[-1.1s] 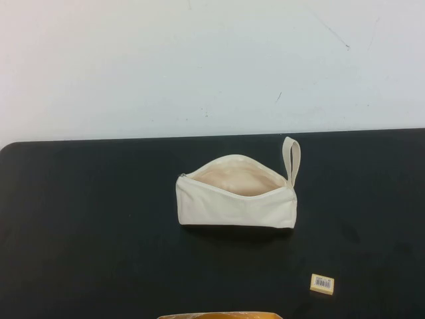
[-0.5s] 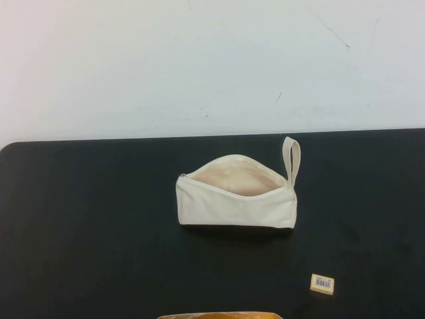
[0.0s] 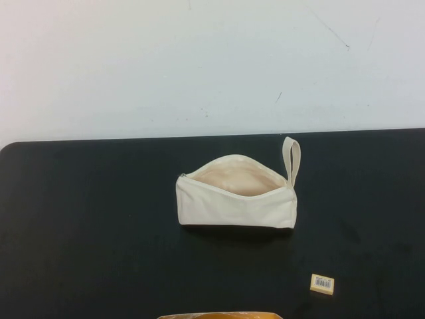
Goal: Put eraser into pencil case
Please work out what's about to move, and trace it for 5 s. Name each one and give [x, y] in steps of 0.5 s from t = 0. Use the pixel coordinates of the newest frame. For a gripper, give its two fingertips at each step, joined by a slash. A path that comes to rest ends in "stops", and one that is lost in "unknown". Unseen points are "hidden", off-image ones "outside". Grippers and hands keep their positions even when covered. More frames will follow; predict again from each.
yellow eraser with barcode: [322, 284] [322, 284] [322, 284] [322, 284] [322, 284] [322, 284] [322, 284] [318, 264] [301, 222] [242, 150] hidden
robot's right gripper: outside outside outside outside outside [381, 250]/[381, 250] [319, 278]/[321, 250] [323, 296]/[323, 272] [303, 213]/[306, 202] [242, 159]/[248, 149] [240, 157]/[251, 145]

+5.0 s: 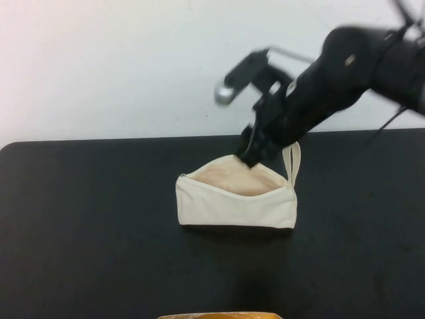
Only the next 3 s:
robot's right gripper: [240, 157]/[251, 145] [351, 36]/[352, 36] outside outside outside outside outside

